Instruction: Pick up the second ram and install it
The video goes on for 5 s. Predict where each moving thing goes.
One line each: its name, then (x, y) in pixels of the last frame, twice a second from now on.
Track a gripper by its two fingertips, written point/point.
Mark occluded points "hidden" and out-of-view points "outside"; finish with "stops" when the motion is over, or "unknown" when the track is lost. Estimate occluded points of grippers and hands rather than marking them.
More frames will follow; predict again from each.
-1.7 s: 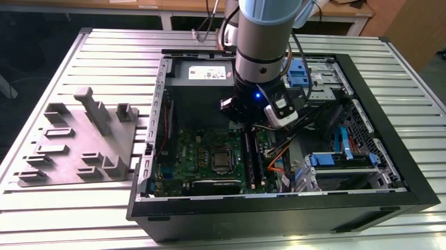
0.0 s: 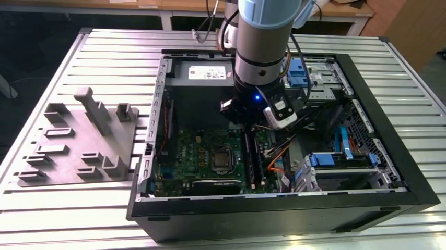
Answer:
gripper: (249, 135)/(249, 135) (249, 135)/(248, 135) (249, 132)/(249, 132) (249, 131)/(249, 131) (250, 133)/(250, 133) (250, 138)/(250, 138) (251, 144)/(251, 144) (252, 149)/(252, 149) (253, 155)/(253, 155) (254, 159)/(254, 159) (254, 161)/(254, 161)

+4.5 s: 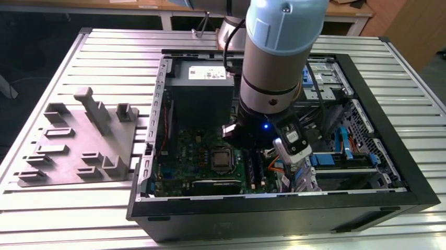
gripper: (254, 159)/(254, 159) (254, 161)/(254, 161) (254, 164)/(254, 164) (255, 168)/(255, 168) (255, 169)/(255, 169) stops

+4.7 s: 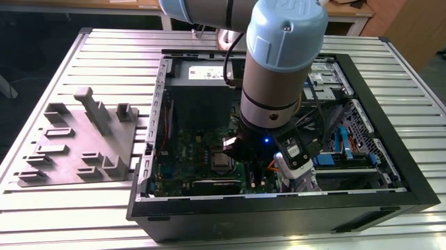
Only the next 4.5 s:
gripper: (254, 171)/(254, 171) (254, 172)/(254, 172) (254, 172)/(254, 172) (255, 170)/(255, 170) (256, 167)/(256, 167) (257, 164)/(256, 164) (257, 164)/(256, 164) (256, 160)/(256, 160) (255, 154)/(255, 154) (254, 151)/(254, 151)

